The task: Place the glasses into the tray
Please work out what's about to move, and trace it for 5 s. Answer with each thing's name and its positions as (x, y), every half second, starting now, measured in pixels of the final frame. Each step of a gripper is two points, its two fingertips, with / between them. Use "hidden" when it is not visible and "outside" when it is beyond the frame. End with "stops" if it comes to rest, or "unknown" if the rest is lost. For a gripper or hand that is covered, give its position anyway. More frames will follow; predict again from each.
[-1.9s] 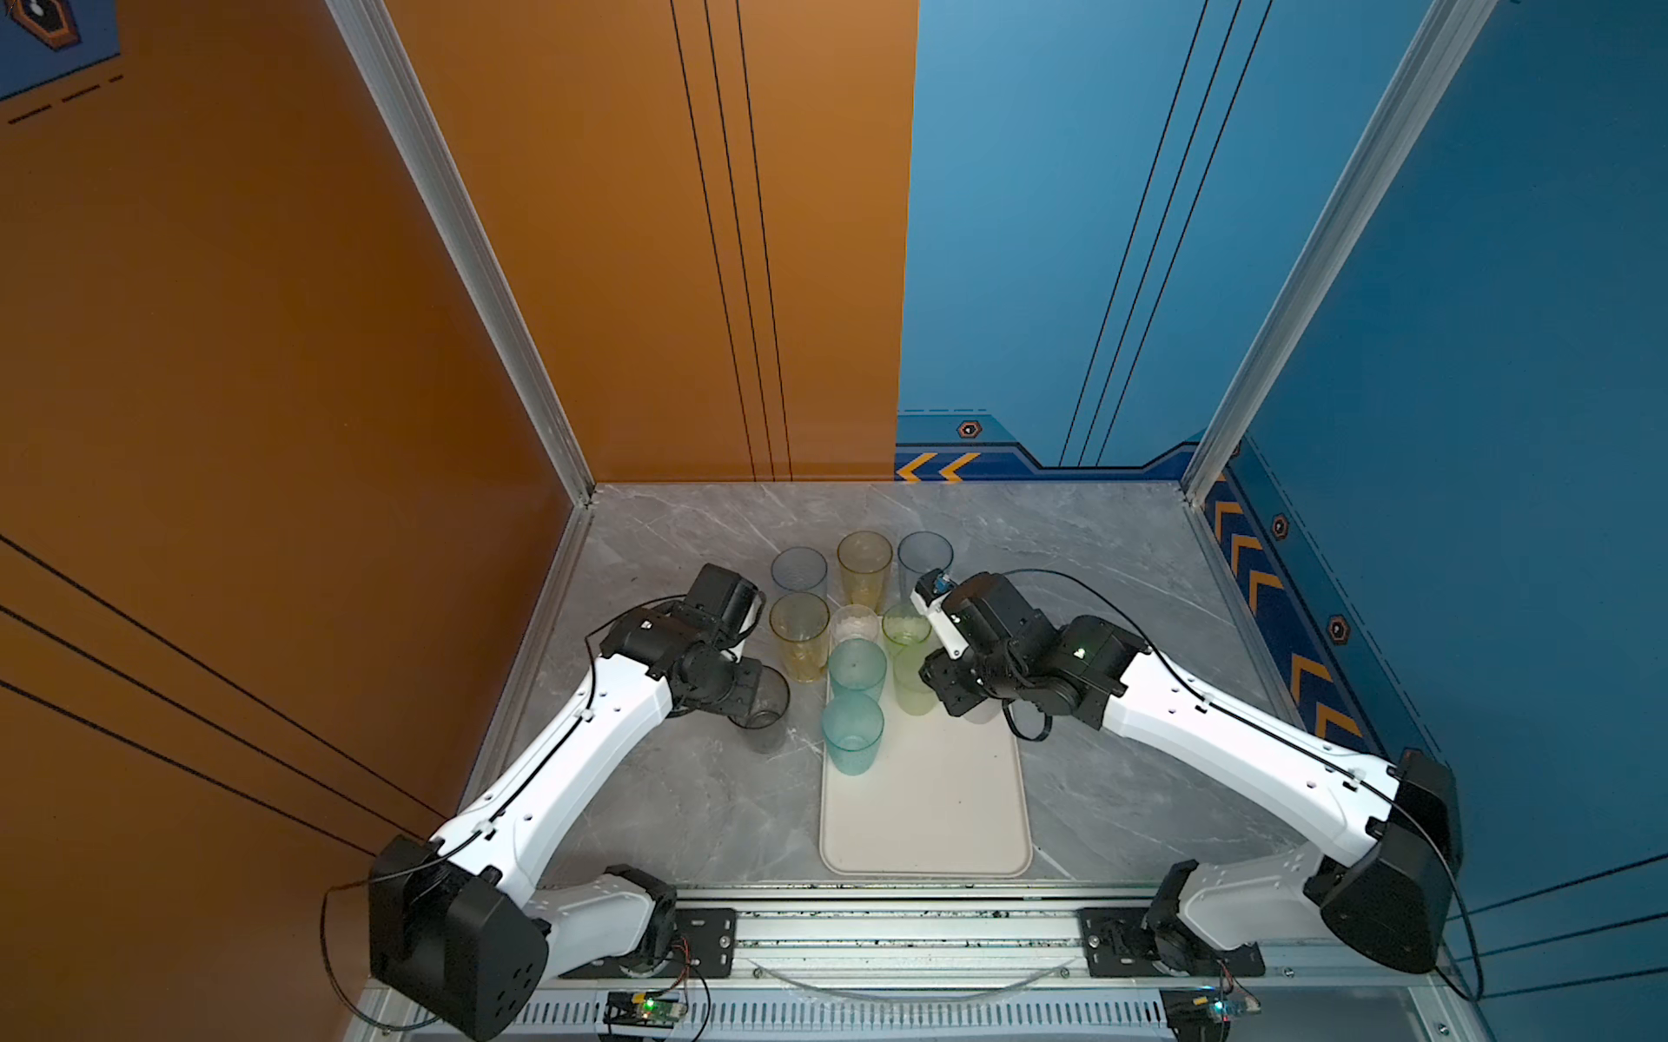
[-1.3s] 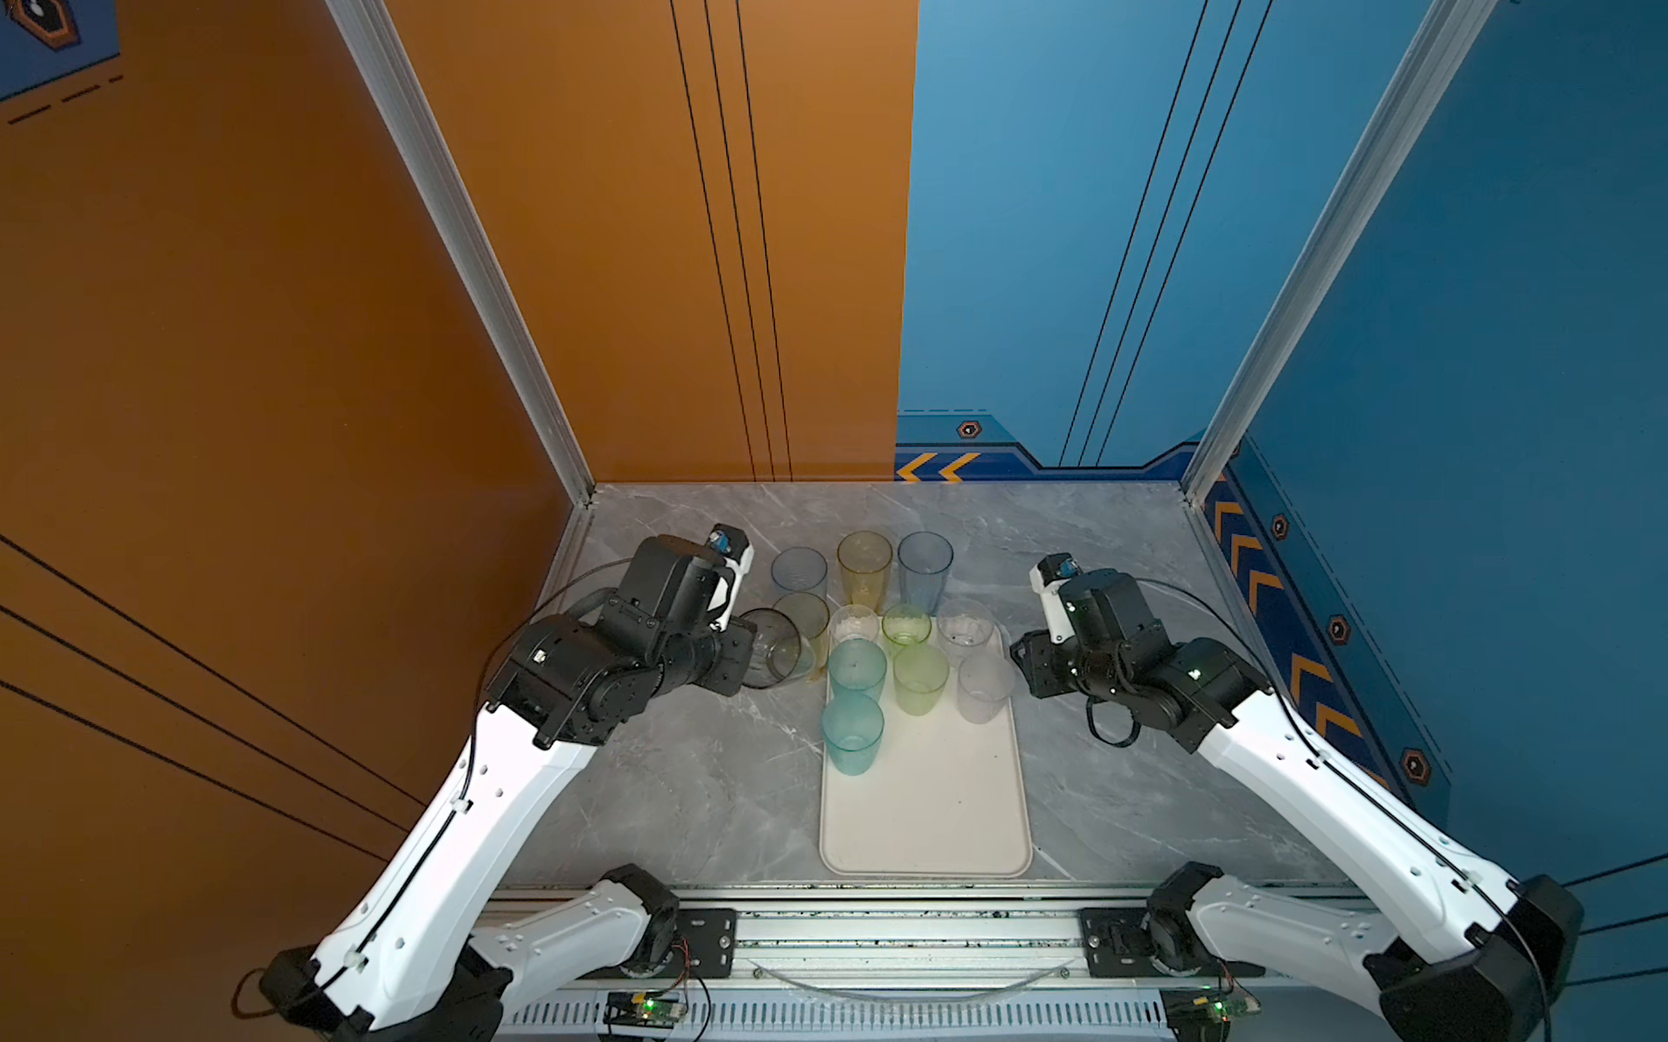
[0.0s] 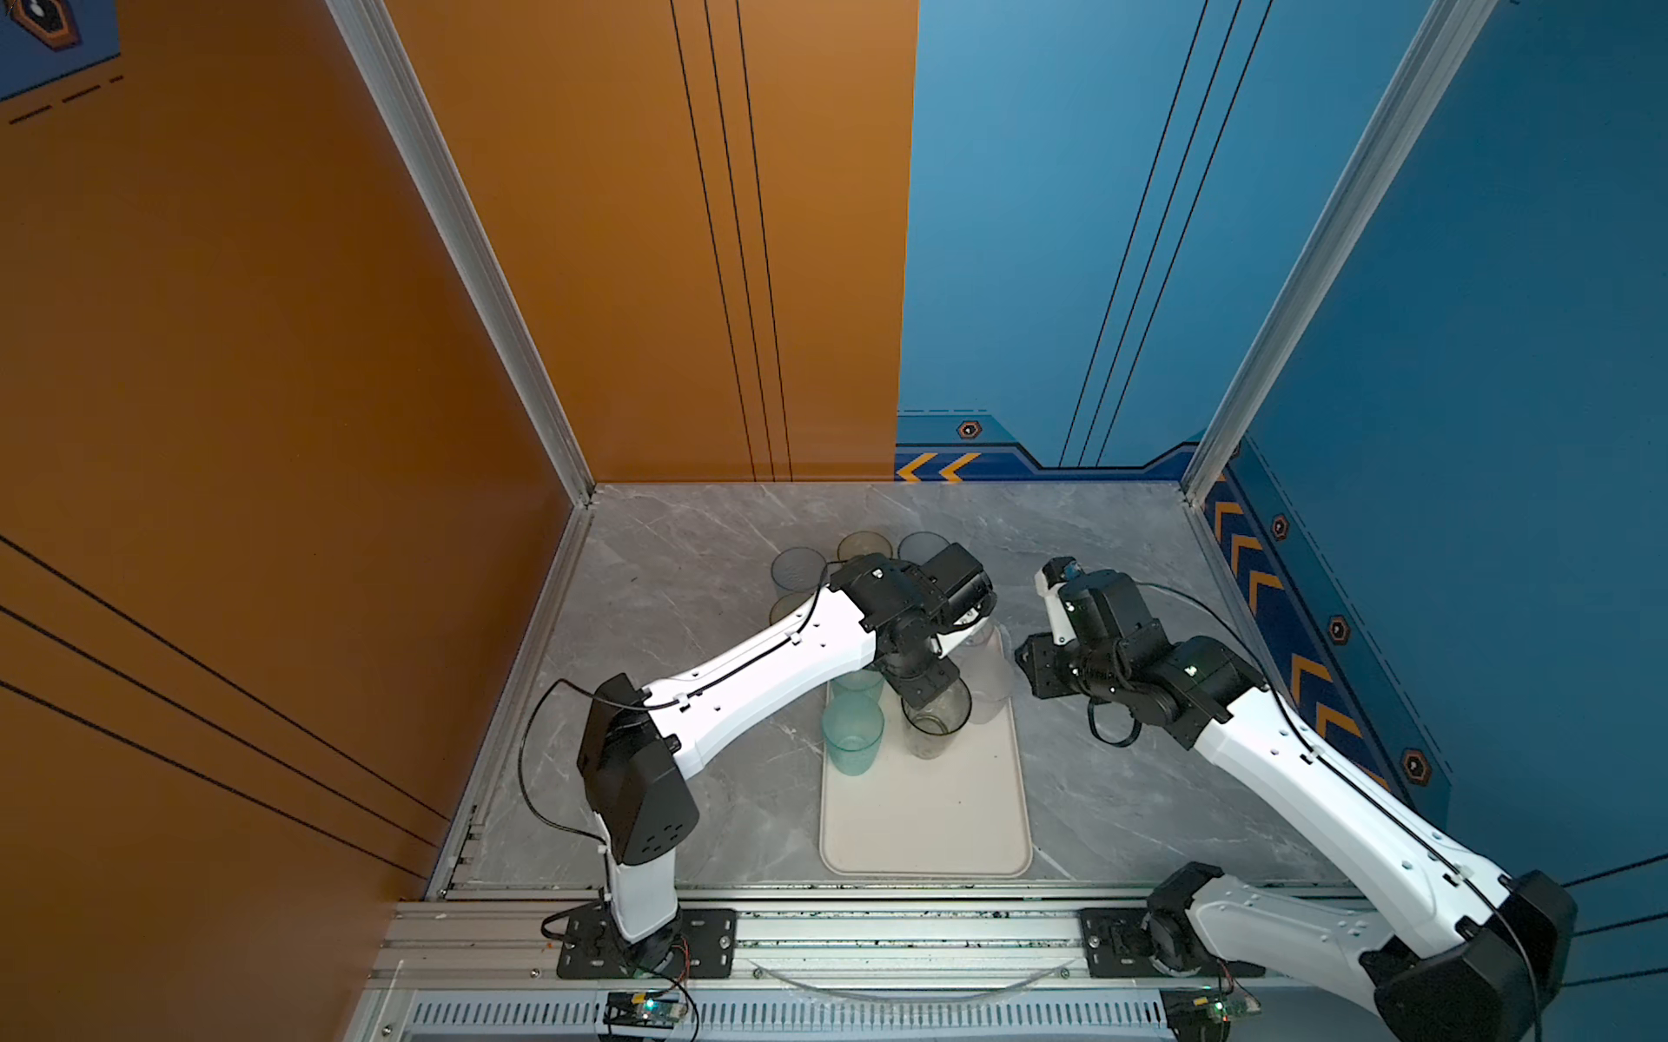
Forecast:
robot's left gripper: (917, 678)/(918, 679) (912, 680)/(913, 681) (903, 688)/(905, 689) (903, 687)/(904, 688) (902, 688)/(903, 689) (903, 687)/(908, 693) (902, 683)/(909, 691) (901, 676)/(909, 686) (878, 640)/(885, 646) (785, 627)/(793, 630) (756, 632)/(764, 634)
robot's right gripper: (1019, 656)/(1041, 653) (1015, 659)/(1037, 656) (1010, 664)/(1032, 661) (1008, 665)/(1029, 662) (1006, 665)/(1028, 662) (1002, 663)/(1024, 660) (1001, 664)/(1022, 661) (1000, 663)/(1022, 660) (1000, 661)/(1021, 658) (982, 646)/(1004, 642) (912, 611)/(933, 604)

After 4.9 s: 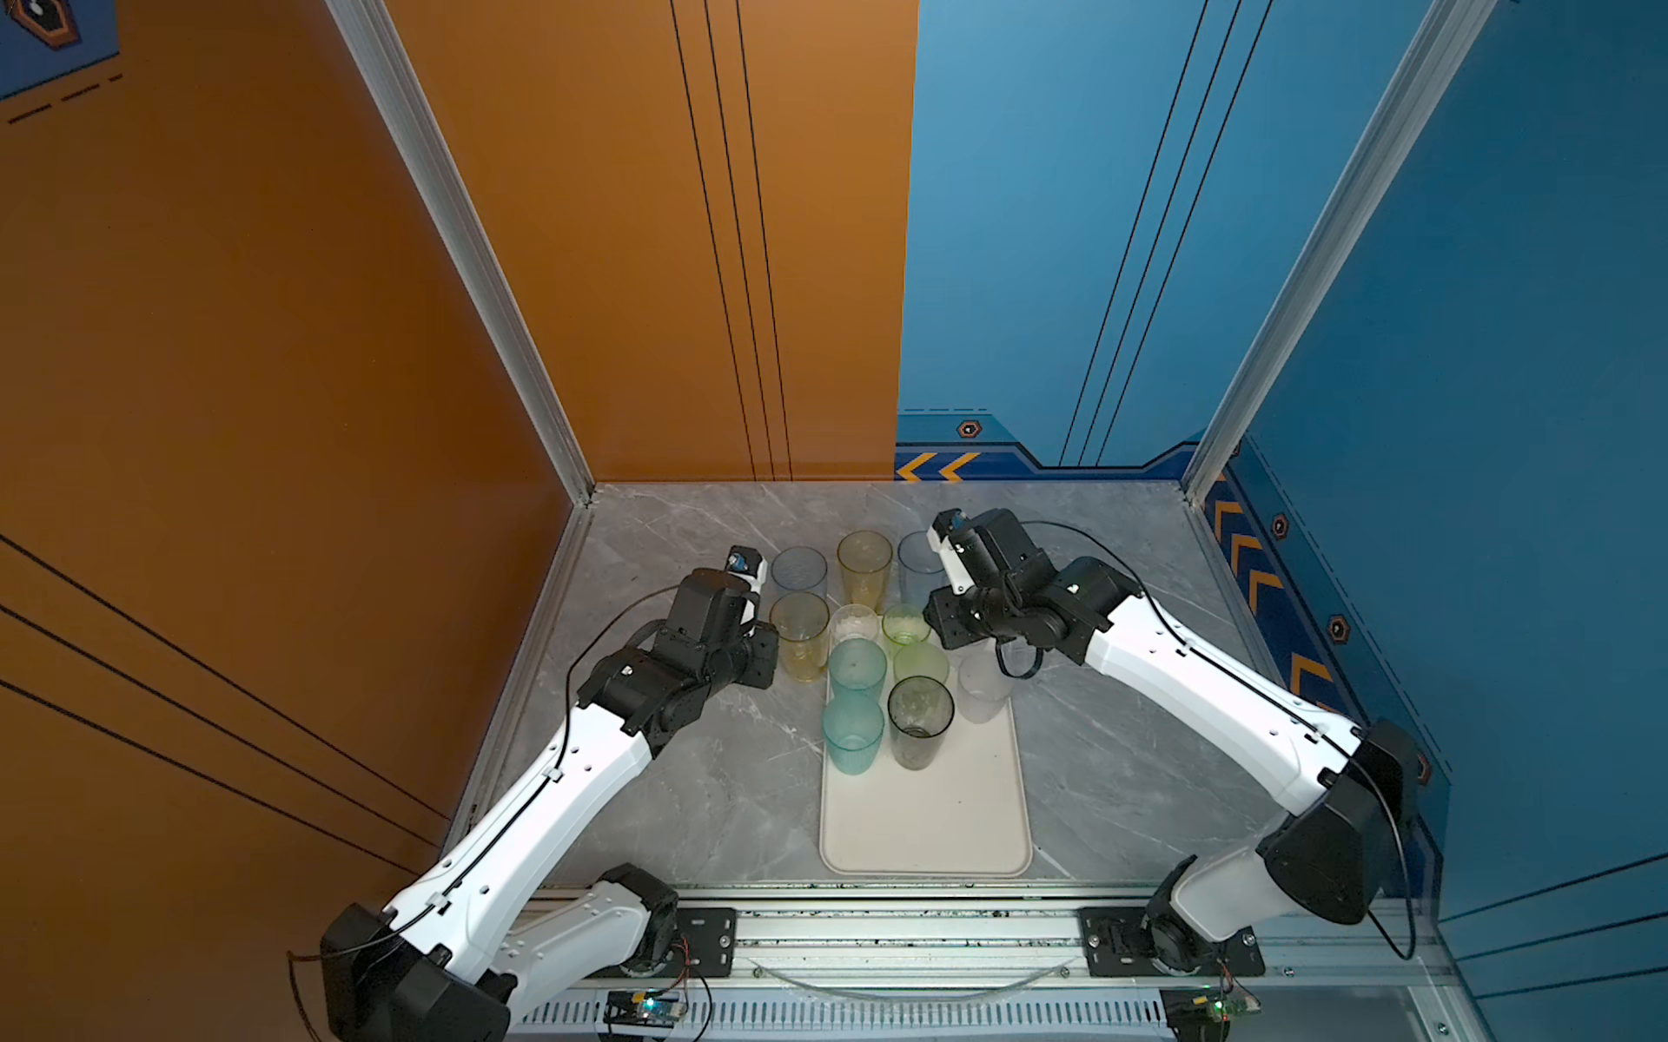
robot's right gripper: (928, 616)/(949, 609) (880, 613)/(900, 605) (845, 615)/(863, 607) (821, 611)/(837, 602) (826, 604)/(840, 597) (821, 601)/(834, 595) (820, 608)/(831, 603) (818, 608)/(828, 603) (819, 609)/(825, 606) (821, 608)/(822, 608) (807, 619)/(808, 618)

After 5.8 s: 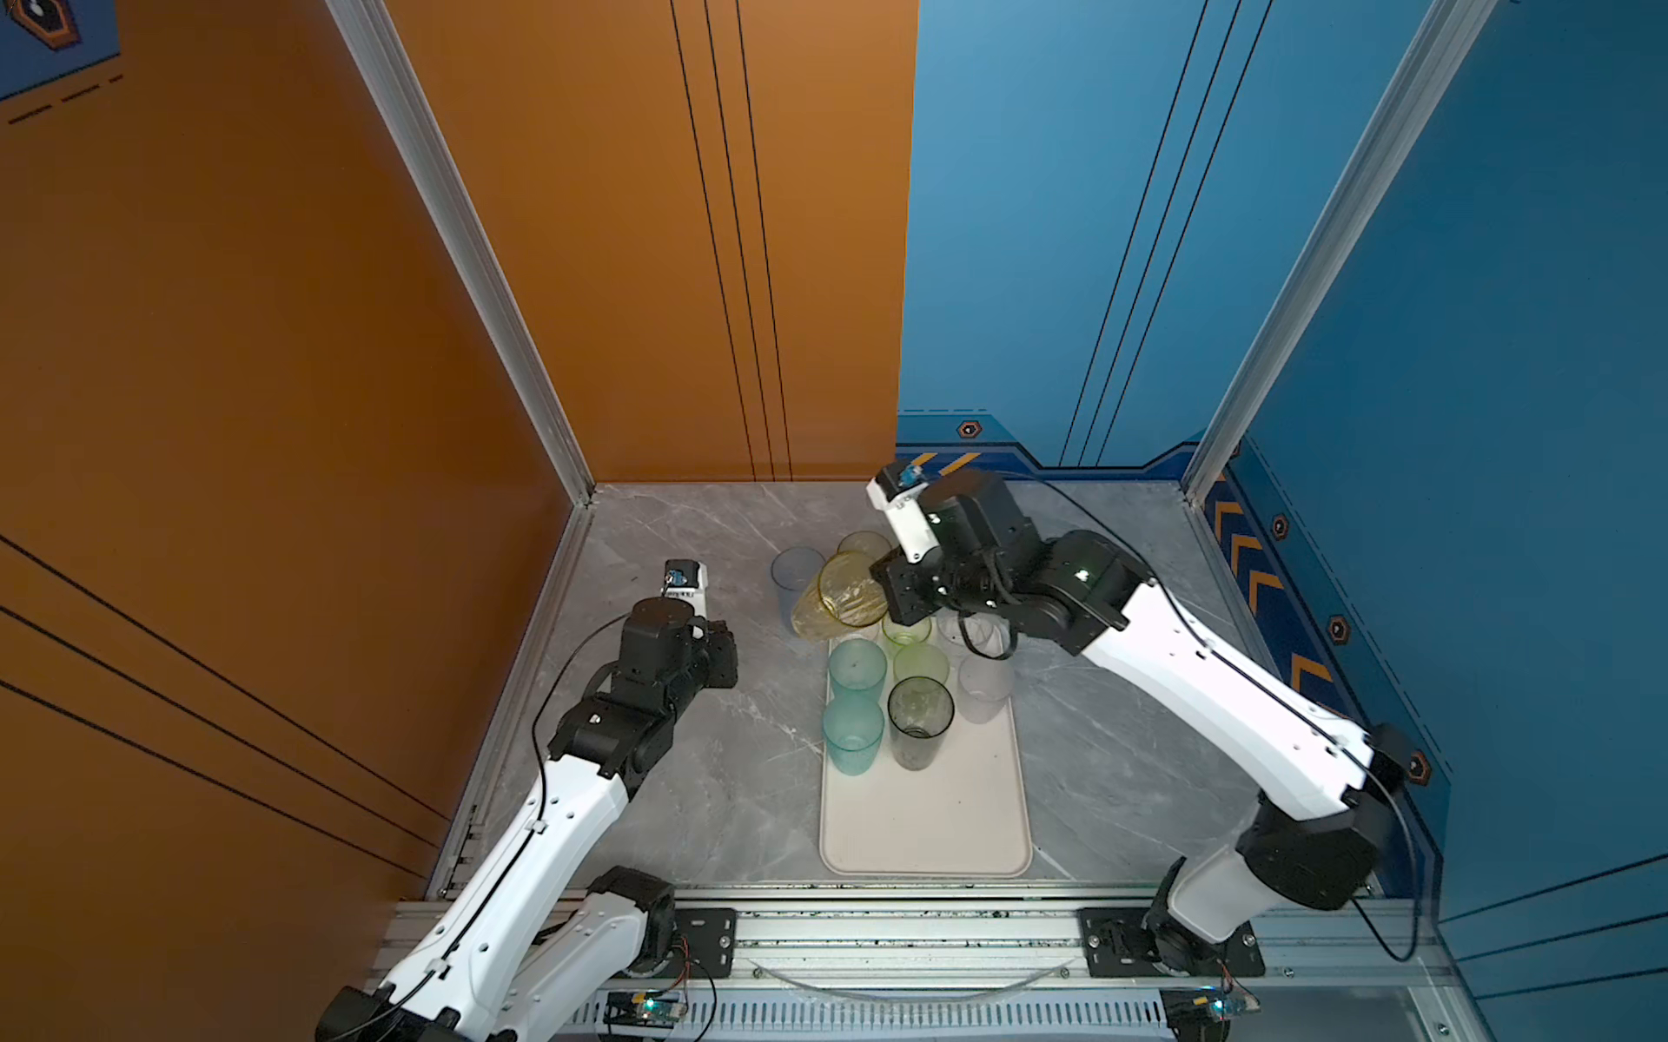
amber glass: (842, 597) (994, 621) (1016, 679) (1002, 710) stops
robot's left gripper: (712, 626)/(724, 626) (716, 630)/(728, 630) (737, 612)/(749, 612) (744, 607)/(758, 608) stops
robot's right gripper: (877, 570)/(878, 569) (1071, 585)/(1072, 585) (1056, 678)/(1058, 678) (1040, 691)/(1042, 690) (1031, 701)/(1032, 701) (1029, 698)/(1031, 698) (1025, 700)/(1027, 700) (1024, 702)/(1025, 702) (1023, 701)/(1026, 700) (1018, 699)/(1029, 696) (1013, 694)/(1034, 689)

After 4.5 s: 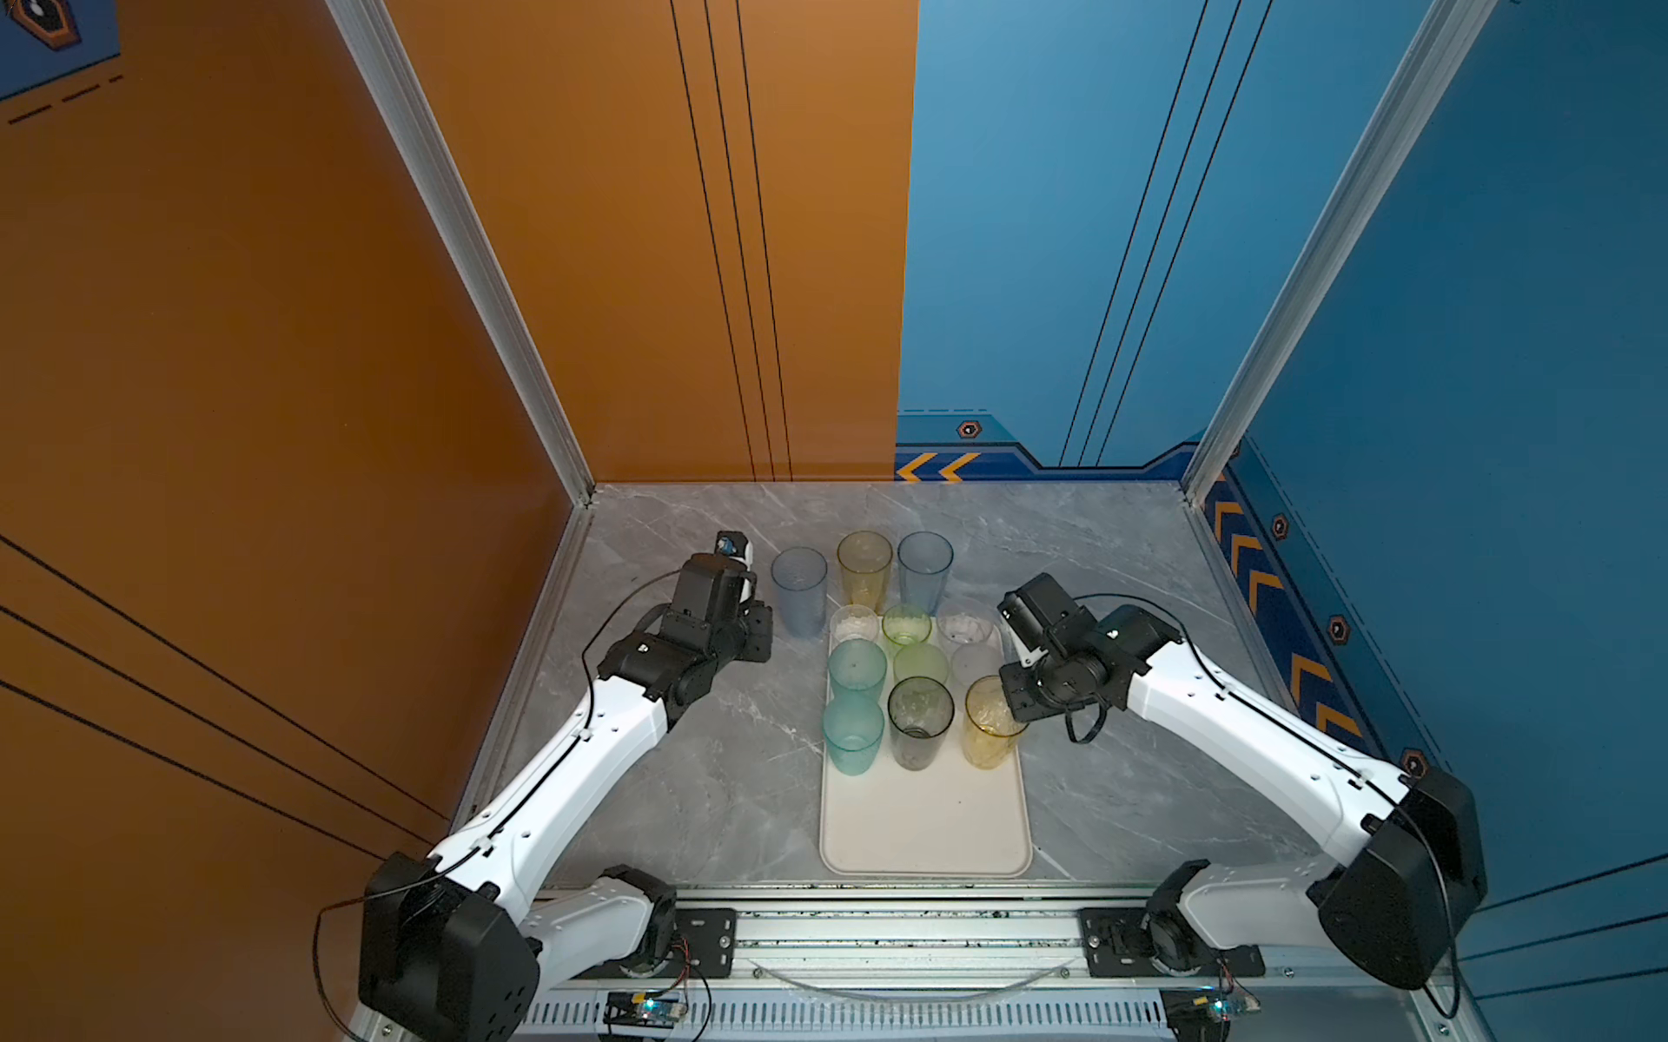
blue glass: (800, 589) (800, 589) (800, 589) (800, 589) (800, 589) (800, 589) (800, 589) (800, 588) (802, 587) (795, 580) (773, 569)
robot's left gripper: (744, 613)/(763, 614) (745, 612)/(763, 614) (742, 601)/(760, 603) (734, 568)/(751, 569) (755, 568)/(769, 569) (764, 564)/(777, 565) (768, 563)/(781, 565) (777, 562)/(784, 563) (780, 562)/(782, 563) (766, 566)/(768, 567) (736, 554)/(738, 554)
robot's right gripper: (1018, 699)/(1029, 696) (1013, 694)/(1034, 689) (1029, 651)/(1058, 648) (1012, 616)/(1041, 614) (1003, 610)/(1030, 607) (996, 613)/(1023, 610) (995, 611)/(1023, 609) (997, 610)/(1024, 607) (997, 610)/(1024, 607) (993, 610)/(1020, 607) (988, 626)/(1014, 623)

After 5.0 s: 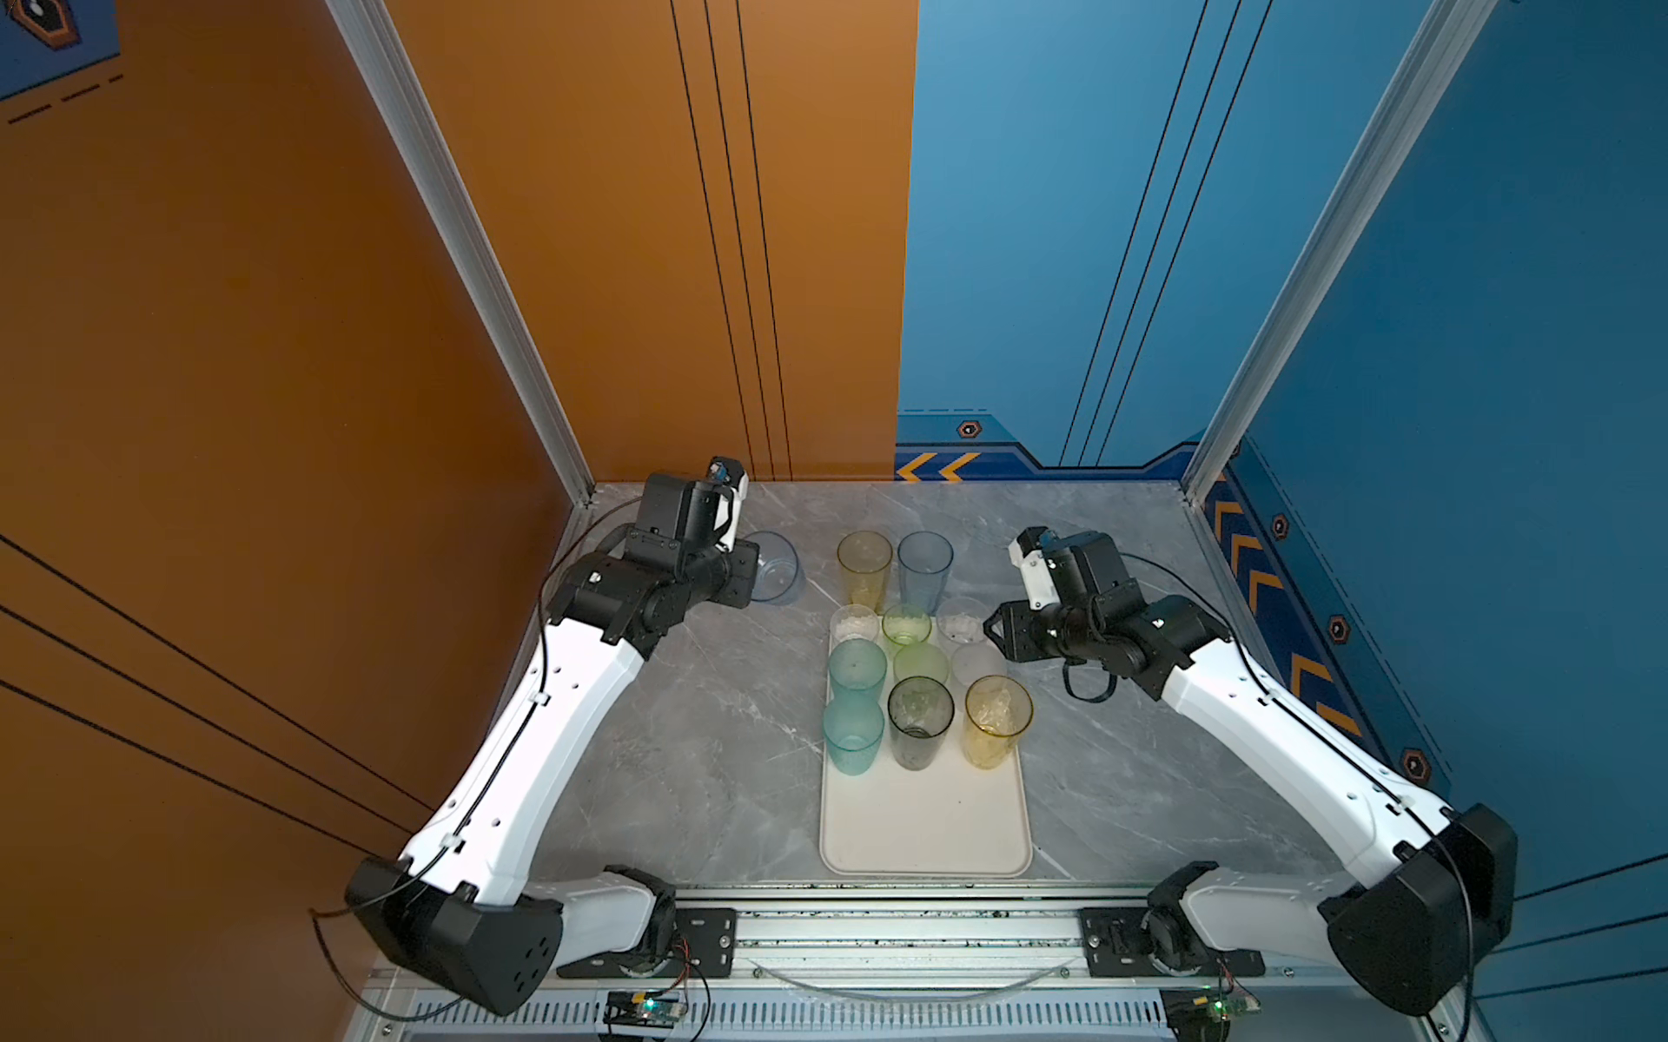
blue glass: (771, 568) (842, 664) (907, 779) (931, 787) stops
robot's left gripper: (737, 556)/(739, 556) (811, 636)/(812, 637) (891, 737)/(892, 738) (920, 747)/(921, 749) (917, 748)/(918, 750) (917, 747)/(919, 748) stops

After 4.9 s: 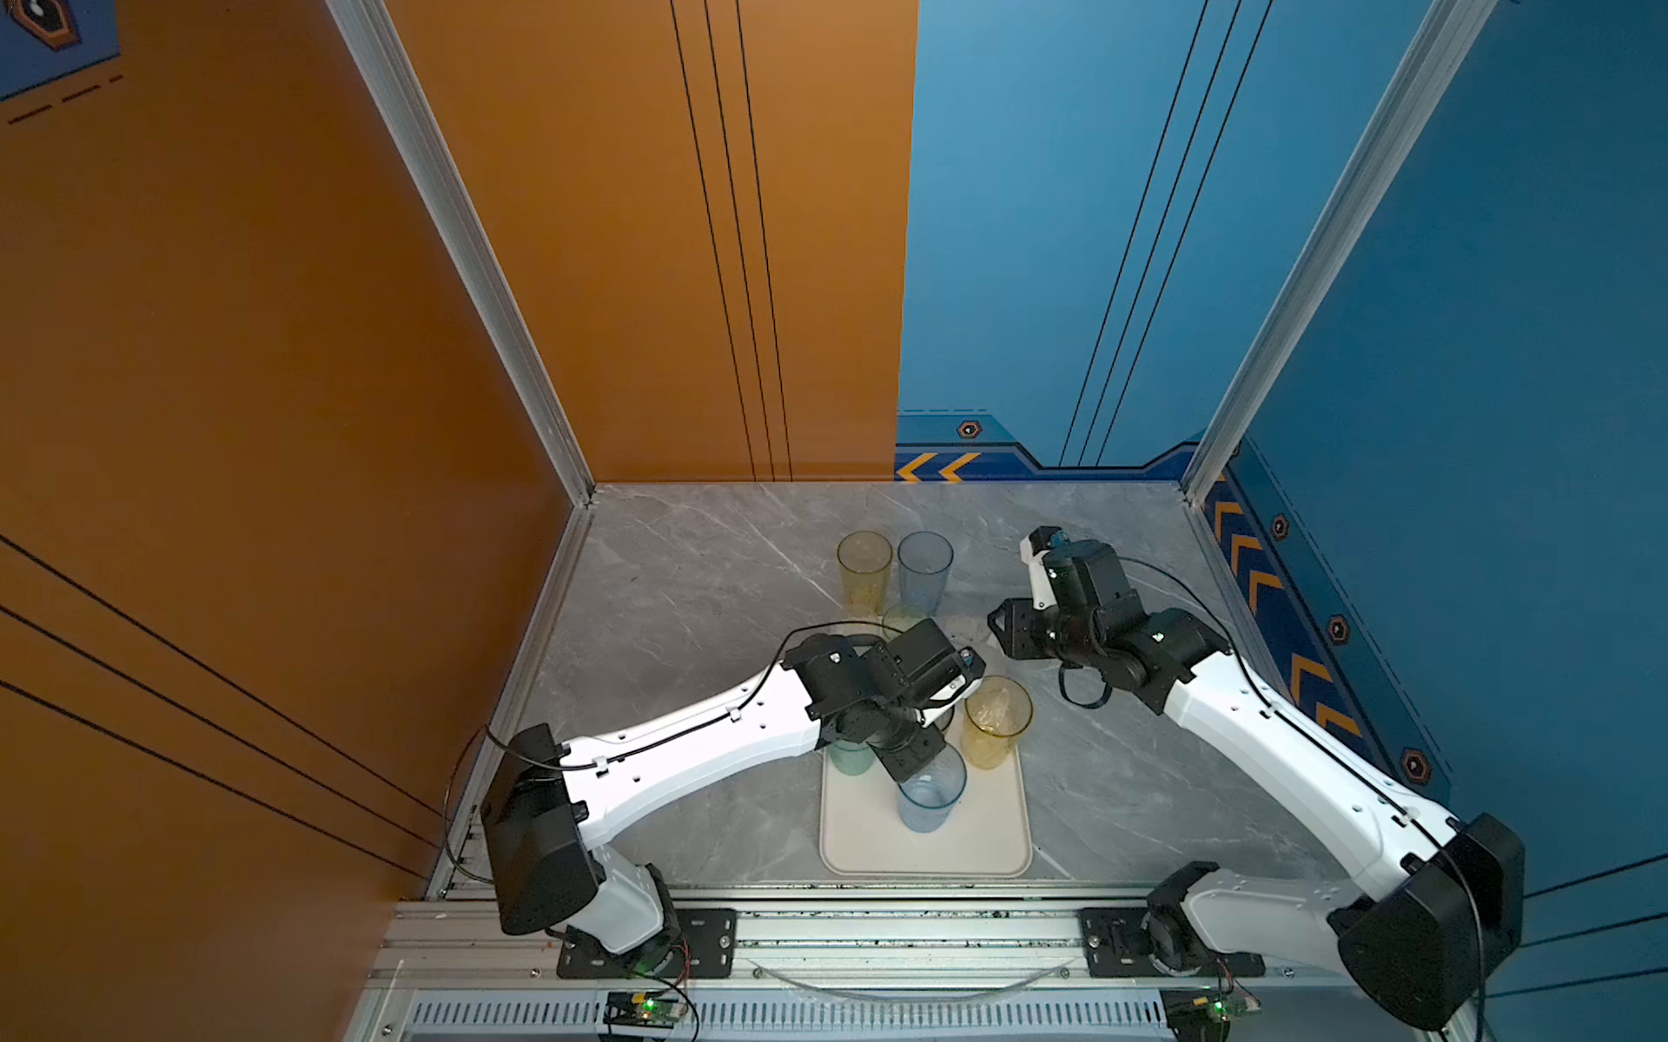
robot's left gripper: (914, 736)/(921, 745) (893, 702)/(901, 710) (815, 640)/(831, 647) (771, 619)/(790, 623) (751, 608)/(773, 611) stops
robot's right gripper: (992, 620)/(1019, 619) (992, 620)/(1018, 619) (986, 626)/(1013, 625) (983, 614)/(1011, 612) (980, 568)/(1001, 566) (963, 552)/(978, 550) (954, 546)/(966, 545) (950, 552)/(960, 551) stops

